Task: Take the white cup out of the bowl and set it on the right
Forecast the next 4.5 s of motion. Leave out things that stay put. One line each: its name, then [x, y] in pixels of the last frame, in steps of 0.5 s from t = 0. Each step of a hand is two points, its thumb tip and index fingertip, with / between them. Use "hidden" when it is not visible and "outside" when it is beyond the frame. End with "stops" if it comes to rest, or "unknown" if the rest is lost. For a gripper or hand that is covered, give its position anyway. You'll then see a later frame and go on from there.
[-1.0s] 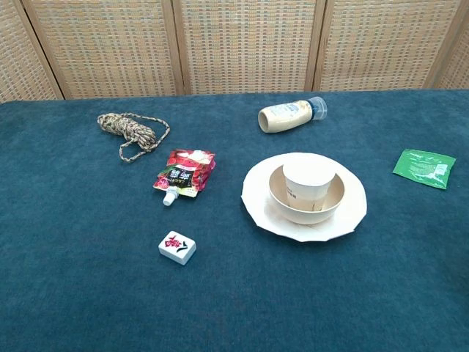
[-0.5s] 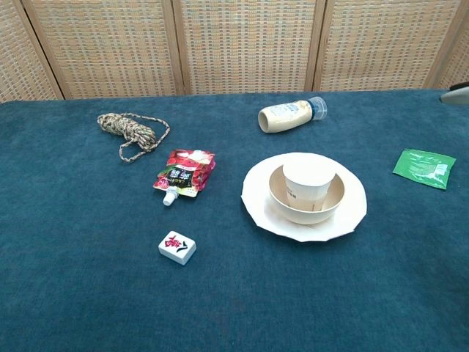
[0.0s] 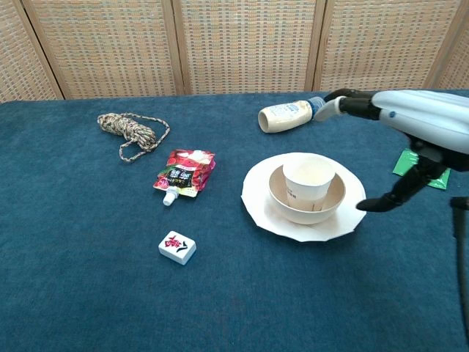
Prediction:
white paper cup: [308, 183] [308, 183] [308, 183] [308, 183] [308, 185] [313, 168] [354, 135] [420, 148] [444, 175] [447, 177]
right robot hand: [358, 207]/[316, 118] [304, 194]/[273, 137] [316, 187]/[288, 139] [323, 190]/[296, 145] [326, 191]/[302, 149] [327, 175]/[310, 139] [368, 141]/[355, 106] [435, 152]/[423, 119] [463, 178]/[445, 130] [468, 180]/[446, 108]

